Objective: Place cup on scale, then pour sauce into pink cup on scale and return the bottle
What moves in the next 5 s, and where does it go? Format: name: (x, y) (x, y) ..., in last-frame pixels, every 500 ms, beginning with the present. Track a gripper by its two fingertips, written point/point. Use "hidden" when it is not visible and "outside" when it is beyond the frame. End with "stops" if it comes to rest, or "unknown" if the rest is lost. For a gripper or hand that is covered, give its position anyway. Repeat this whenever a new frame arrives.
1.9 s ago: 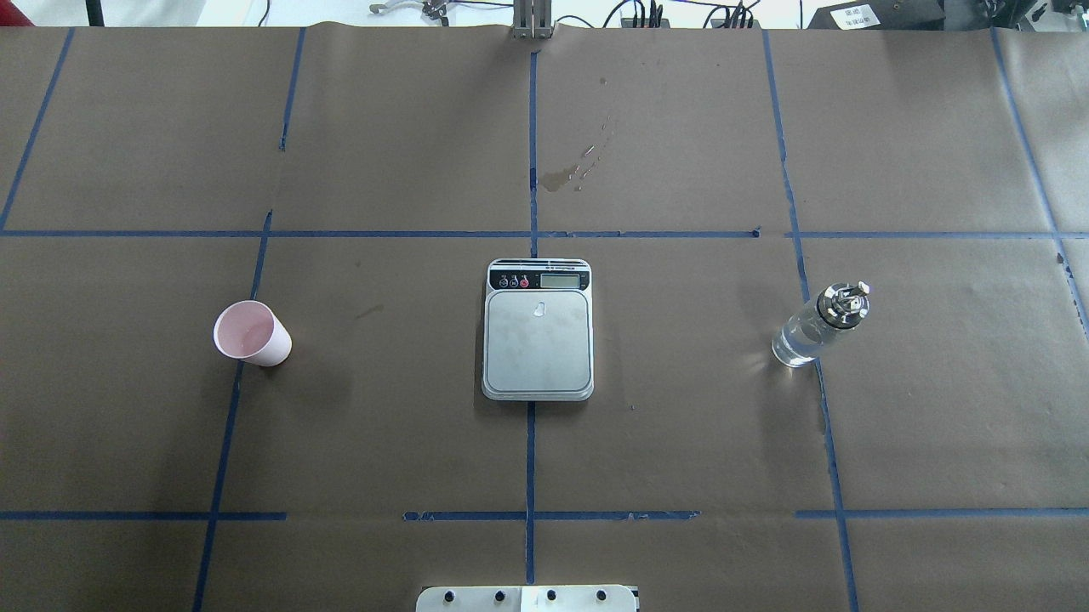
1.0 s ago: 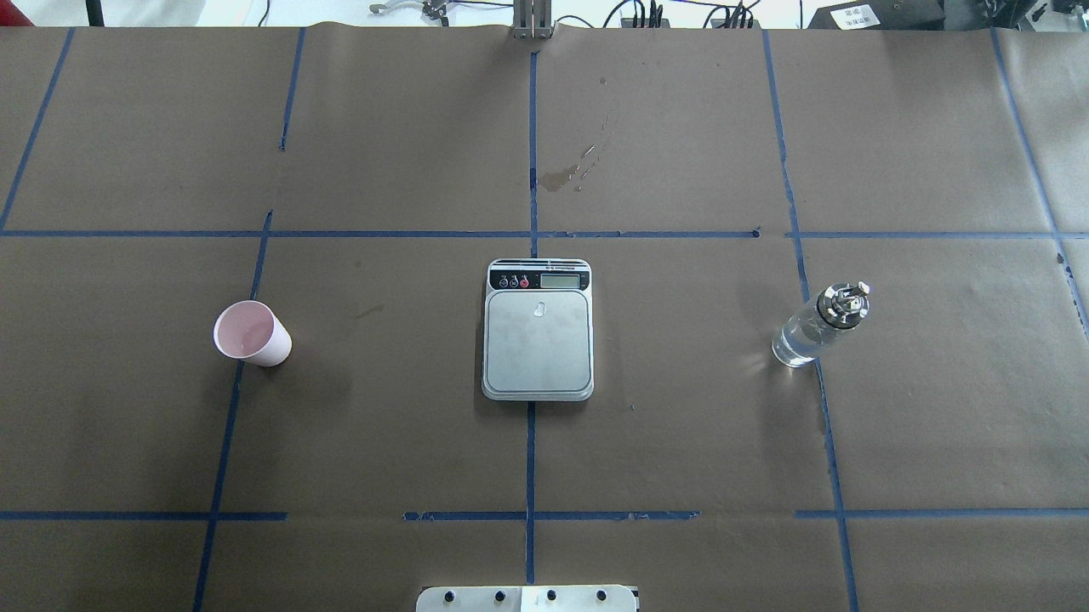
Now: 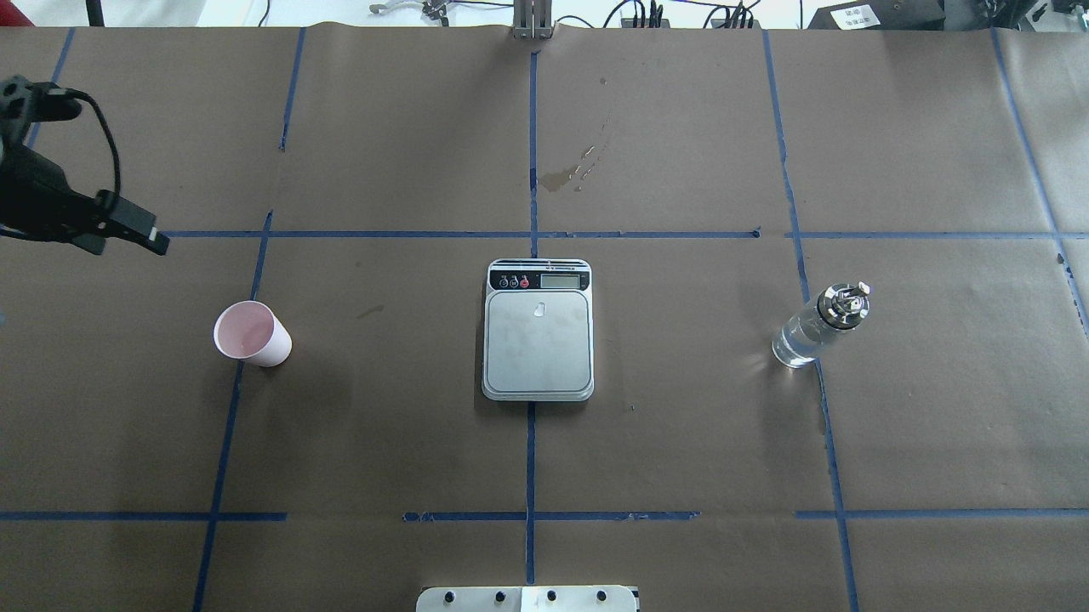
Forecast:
pink cup: (254, 333) (254, 333) (254, 333) (254, 333) (254, 333) (256, 327) (284, 306) (390, 302) (531, 316) (543, 322) (539, 324)
robot's left gripper: (97, 244)/(157, 245) (176, 278)/(231, 279) (187, 300)/(245, 302) (195, 324)/(251, 326) (210, 336)/(250, 338) (224, 334)/(239, 335) (240, 313)/(242, 313) (393, 296)/(395, 296) (514, 319)/(516, 318) (516, 323)/(518, 323) (507, 326)/(509, 326)
robot's right gripper: outside outside outside outside outside outside outside (1087, 257)/outside (1050, 265)/(1085, 254) (1022, 281)/(1055, 270) (992, 286)/(1026, 278)

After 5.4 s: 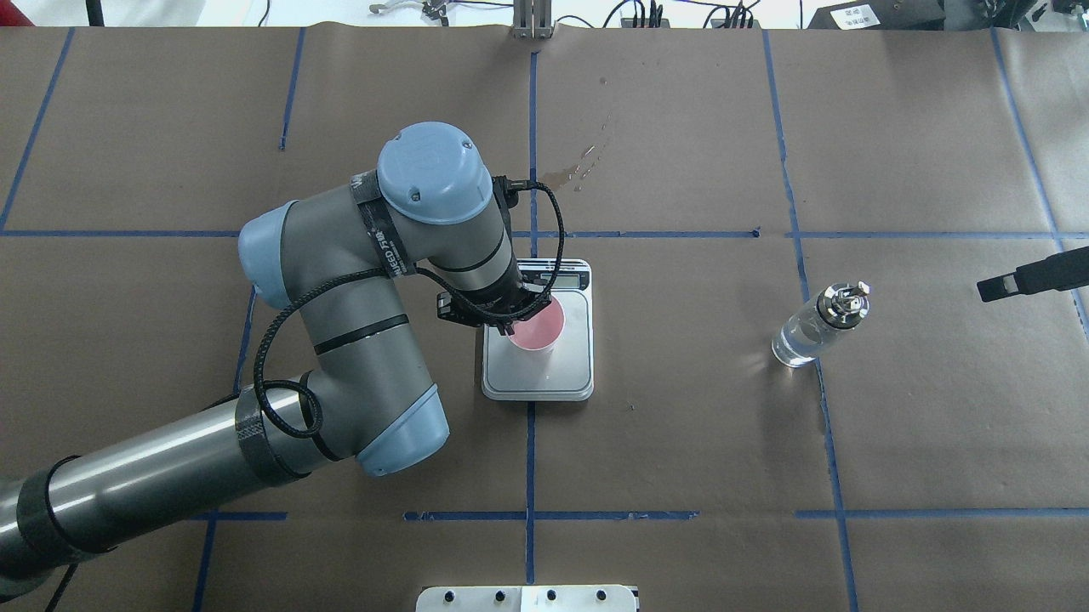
robot's left gripper: (506, 327)/(508, 327) (500, 327)/(519, 325) (499, 314)/(546, 309) (490, 294)/(538, 287) (418, 231)/(468, 228) (299, 164)/(354, 167) (281, 162)/(339, 166) stops
robot's right gripper: (976, 294)/(1011, 287) (939, 303)/(976, 299) (903, 328)/(940, 320) (848, 381)/(891, 363) (816, 409)/(868, 392) (814, 403)/(873, 387) (821, 378)/(884, 368) (812, 364)/(875, 358) (807, 359)/(871, 351) (792, 359)/(856, 349) (786, 360)/(850, 348)

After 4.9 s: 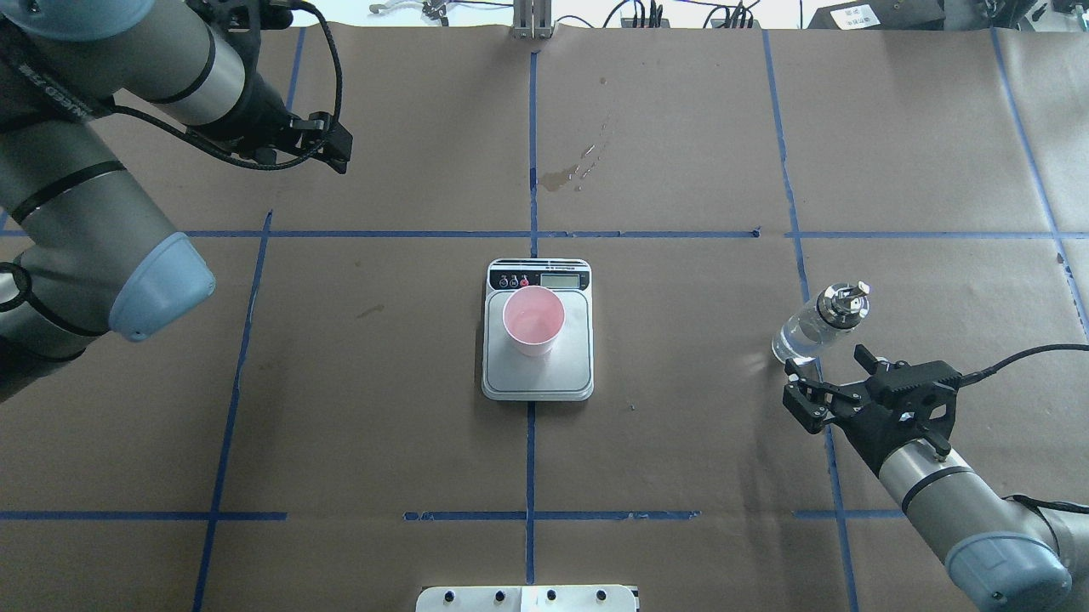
clear glass bottle with metal spout: (818, 326) (818, 326) (818, 326) (818, 326) (813, 317) (809, 308) (792, 297) (726, 279) (683, 279) (670, 294) (665, 293)
robot's left gripper: (277, 161)/(342, 165) (275, 161)/(341, 165) (275, 160)/(341, 164) (273, 160)/(341, 164) (273, 159)/(341, 162) (269, 162)/(339, 166) (267, 162)/(337, 166) (257, 163)/(326, 169) (222, 154)/(290, 168) stops
robot's right gripper: (786, 361)/(850, 348) (787, 351)/(851, 339) (784, 331)/(848, 320) (775, 319)/(838, 309) (777, 317)/(836, 307) (783, 308)/(828, 298) (750, 282)/(799, 271) (693, 260)/(744, 243) (650, 275)/(692, 245) (648, 299)/(677, 263) (645, 299)/(663, 260)

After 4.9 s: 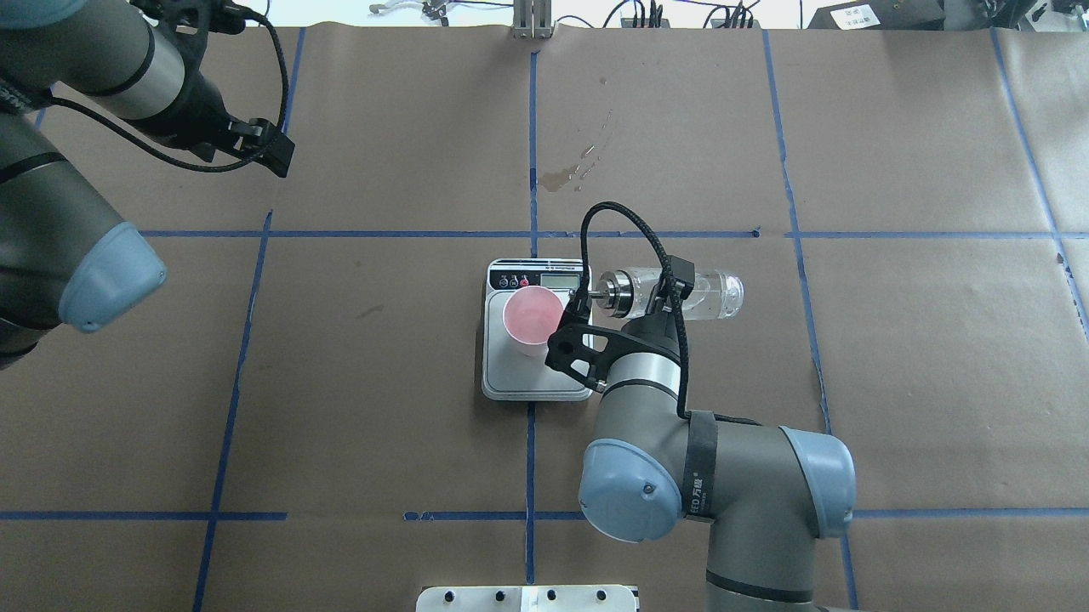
clear glass bottle with metal spout: (669, 294) (648, 287) (656, 270) (659, 251) (665, 245) (671, 240) (674, 240) (676, 247) (664, 271) (665, 287) (701, 285)
robot's right gripper: (648, 300)/(667, 260) (634, 294)/(642, 254) (645, 284)/(642, 242) (649, 265)/(640, 221) (658, 258)/(645, 215) (663, 255)/(647, 213) (664, 254)/(650, 211) (675, 260)/(673, 217) (650, 282)/(667, 244) (632, 293)/(668, 265) (668, 284)/(718, 269)

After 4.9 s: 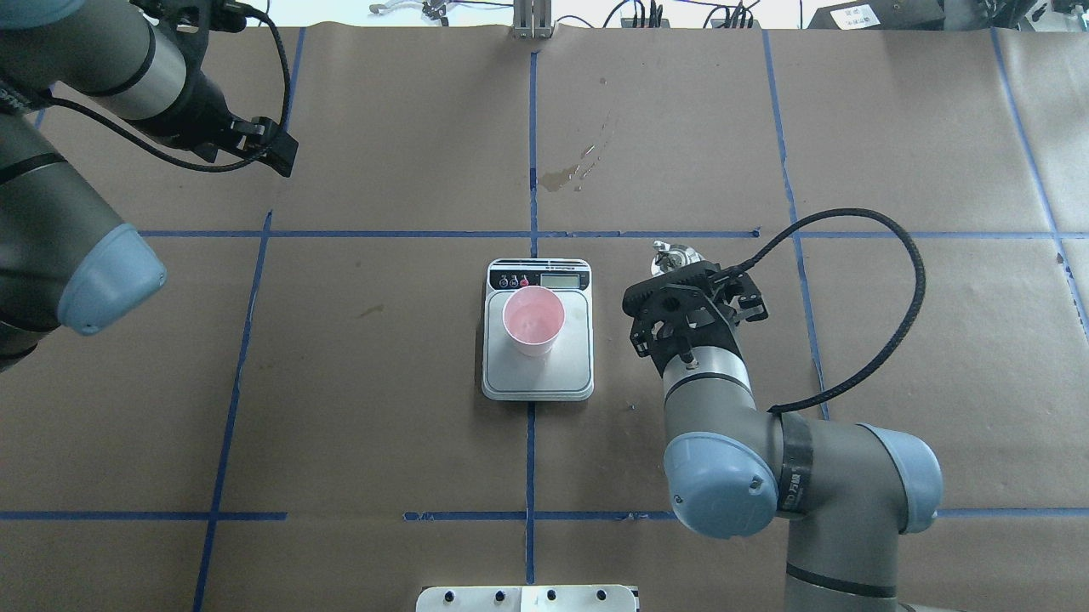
clear glass bottle with metal spout: (694, 286) (741, 285) (787, 292) (815, 297) stops
robot's left gripper: (218, 154)/(287, 168) (216, 155)/(286, 169) (217, 152)/(288, 165) (217, 150)/(288, 162) (216, 150)/(288, 162) (216, 150)/(288, 161) (216, 149)/(288, 161) (215, 147)/(286, 159) (210, 140)/(282, 152) (192, 131)/(265, 144) (116, 127)/(187, 150)
robot's right gripper: (663, 286)/(711, 270) (713, 281)/(764, 279) (778, 279)/(826, 282) (786, 274)/(833, 278) (787, 277)/(834, 281) (785, 279)/(831, 283) (784, 281)/(830, 285) (774, 289)/(839, 294) (780, 301)/(848, 305) (811, 336)/(881, 336) (871, 382)/(945, 378)

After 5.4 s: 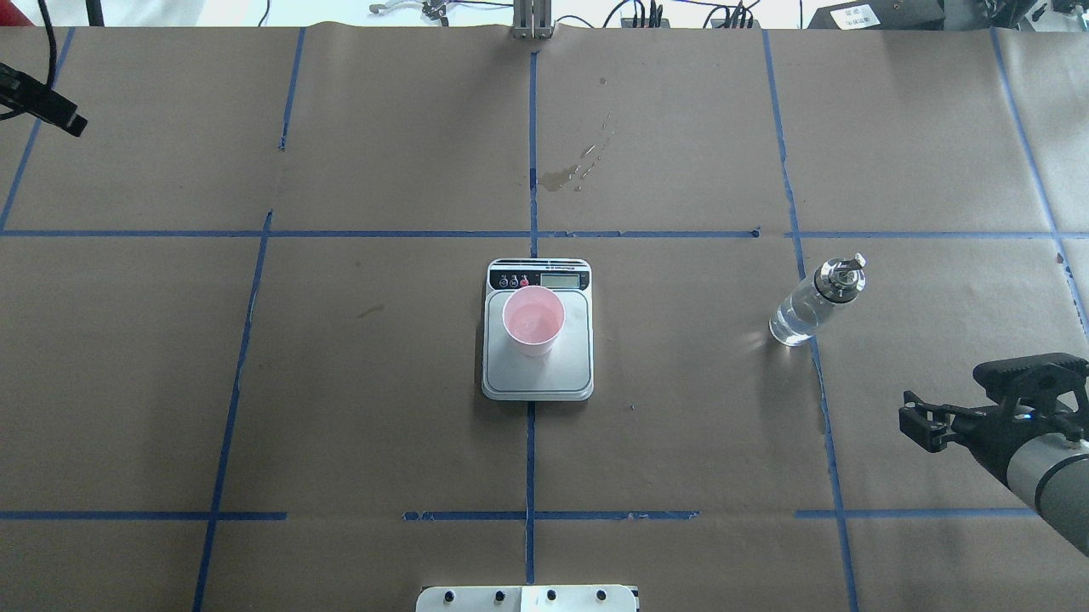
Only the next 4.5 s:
robot's left gripper: (9, 98)/(76, 127) outside outside outside outside outside outside outside outside outside
robot's right gripper: (905, 395)/(981, 385) (970, 369)/(1045, 352) outside outside outside outside outside outside outside outside

